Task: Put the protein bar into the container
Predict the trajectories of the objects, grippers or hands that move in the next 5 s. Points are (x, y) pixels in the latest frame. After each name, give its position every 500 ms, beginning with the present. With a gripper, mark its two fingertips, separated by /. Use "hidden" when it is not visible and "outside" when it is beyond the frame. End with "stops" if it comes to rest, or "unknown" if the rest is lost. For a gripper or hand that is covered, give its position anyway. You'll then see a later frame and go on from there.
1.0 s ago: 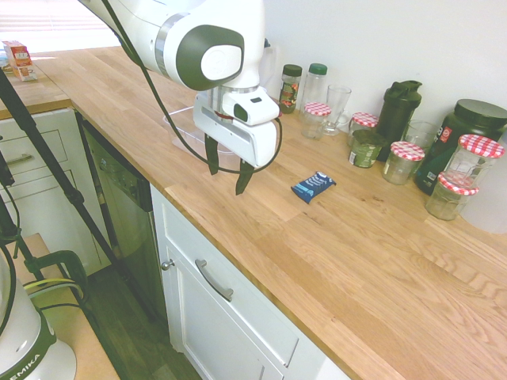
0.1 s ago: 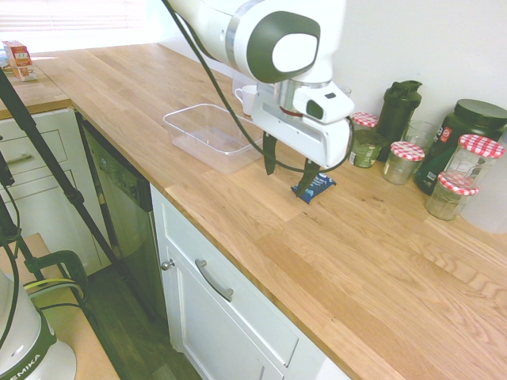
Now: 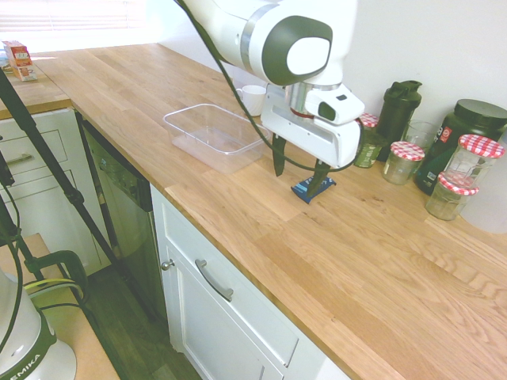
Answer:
blue protein bar: (313, 187) (313, 187) (313, 187) (313, 187) (313, 187) (314, 183) (299, 164) (247, 133) (220, 122) (219, 122) (219, 127)
gripper: (306, 193)/(279, 174) (328, 184)/(300, 168) (326, 192)/(299, 177) (325, 196)/(299, 182) (324, 196)/(302, 184) (318, 192)/(307, 186) (301, 158)/(290, 153) (244, 128)/(234, 125) (223, 125)/(214, 123) (220, 121)/(211, 120) (222, 128)/(214, 127)

